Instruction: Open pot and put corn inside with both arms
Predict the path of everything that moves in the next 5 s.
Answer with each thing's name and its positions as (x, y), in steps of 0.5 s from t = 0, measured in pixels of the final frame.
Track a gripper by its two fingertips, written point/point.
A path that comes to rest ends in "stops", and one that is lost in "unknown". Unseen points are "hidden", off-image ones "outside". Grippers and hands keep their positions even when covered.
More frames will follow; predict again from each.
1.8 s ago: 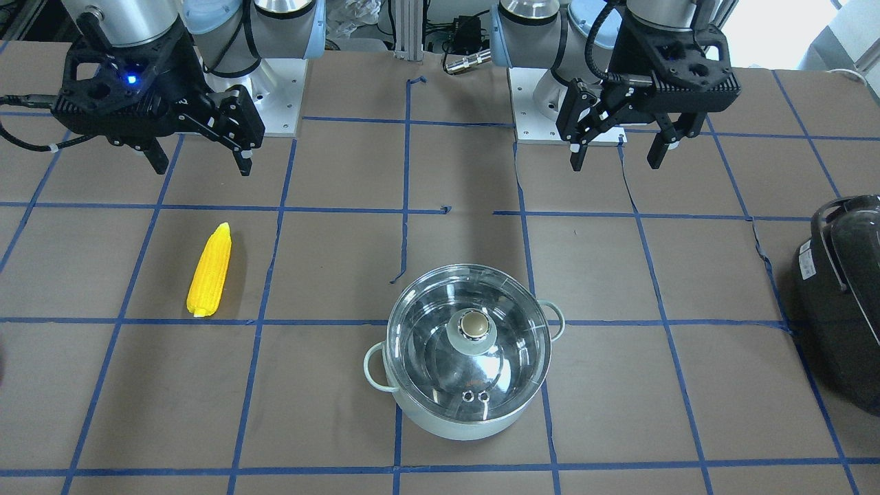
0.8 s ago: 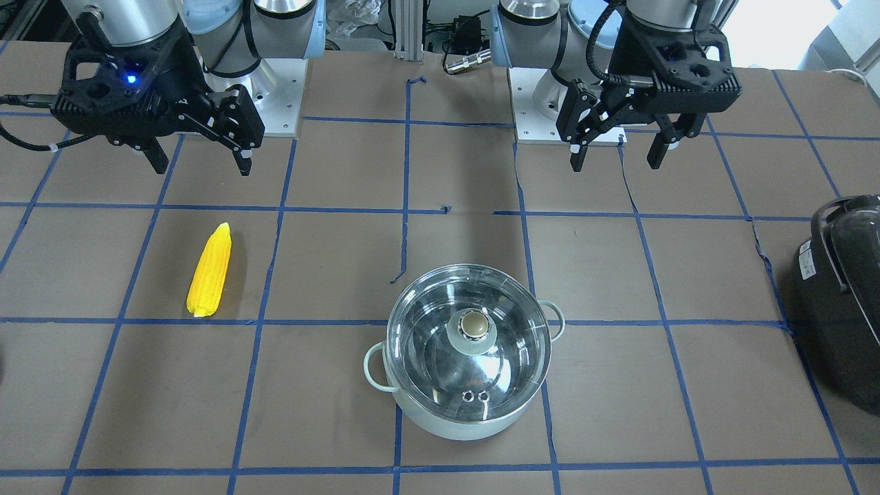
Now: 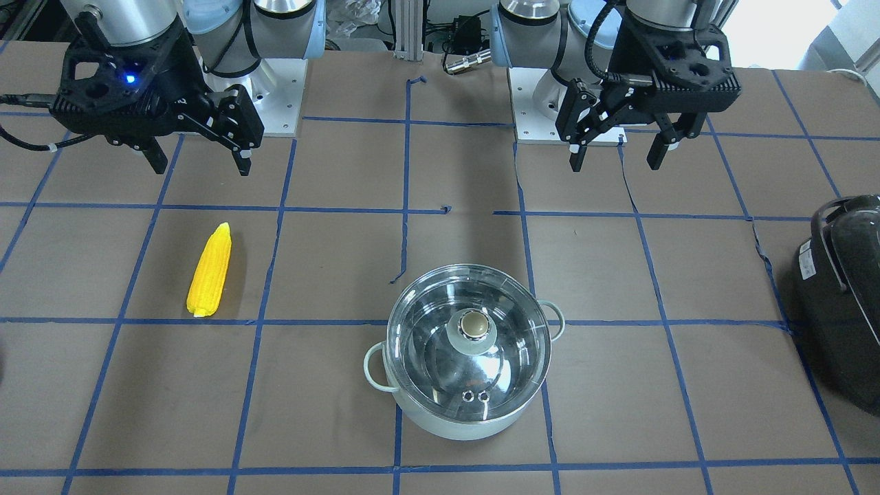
glass pot lid: (469, 341) (469, 341) (469, 341) (469, 341) (469, 341) (469, 341) (472, 340) (476, 339) (480, 338) (535, 337) (602, 336)
robot's left gripper: (647, 167)/(577, 169) (633, 202)/(562, 202) (561, 283)/(495, 284) (504, 327)/(441, 334) (507, 327)/(446, 333) (505, 324)/(446, 330) (501, 323)/(448, 329) (491, 325)/(457, 329) (497, 321)/(464, 324) (578, 313)/(544, 318) (665, 312)/(633, 314)

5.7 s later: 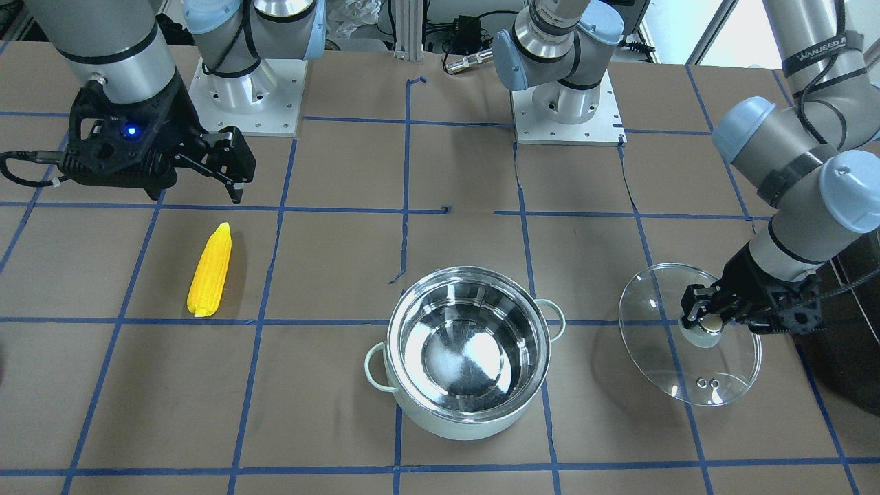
yellow corn cob: (209, 272) (209, 272) (209, 272) (209, 272) (209, 273) (199, 280) (221, 296) (310, 323) (419, 330) (472, 338) (473, 347)
robot's left gripper: (713, 322)/(686, 323) (703, 323)/(678, 325) (707, 323)/(672, 326) (713, 315)/(660, 318) (685, 214)/(617, 217) (620, 150)/(549, 150) (639, 157)/(569, 159) (646, 155)/(576, 157) stops
robot's right gripper: (236, 196)/(162, 193) (215, 236)/(151, 232) (225, 260)/(173, 255) (238, 269)/(193, 264) (235, 271)/(199, 268) (221, 275)/(199, 273) (224, 293)/(199, 292) (330, 311)/(308, 313) (466, 309)/(446, 313) (484, 311)/(463, 316) (492, 305)/(442, 313)

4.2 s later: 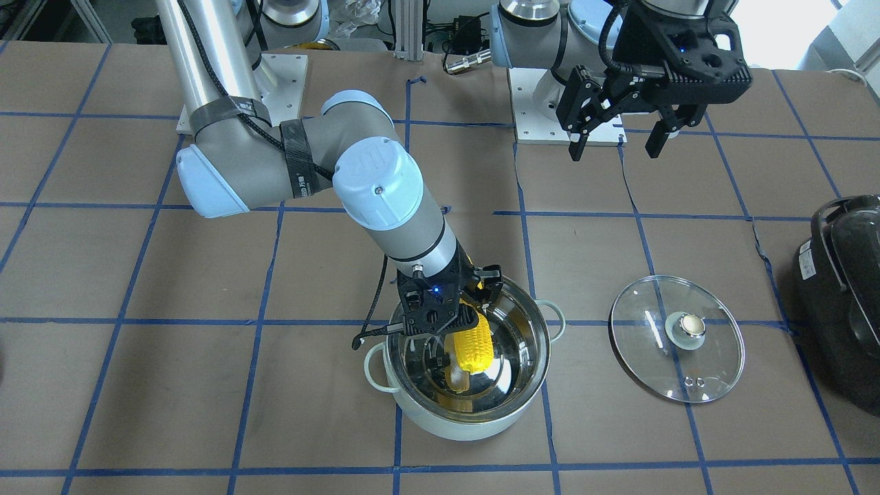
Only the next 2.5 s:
yellow corn cob: (472, 333) (473, 342) (474, 352) stops
robot's right gripper: (482, 309)/(462, 313) (489, 311)/(459, 317) (472, 294)/(415, 303) (327, 245)/(257, 244) (265, 169)/(187, 165) (236, 160)/(155, 160)

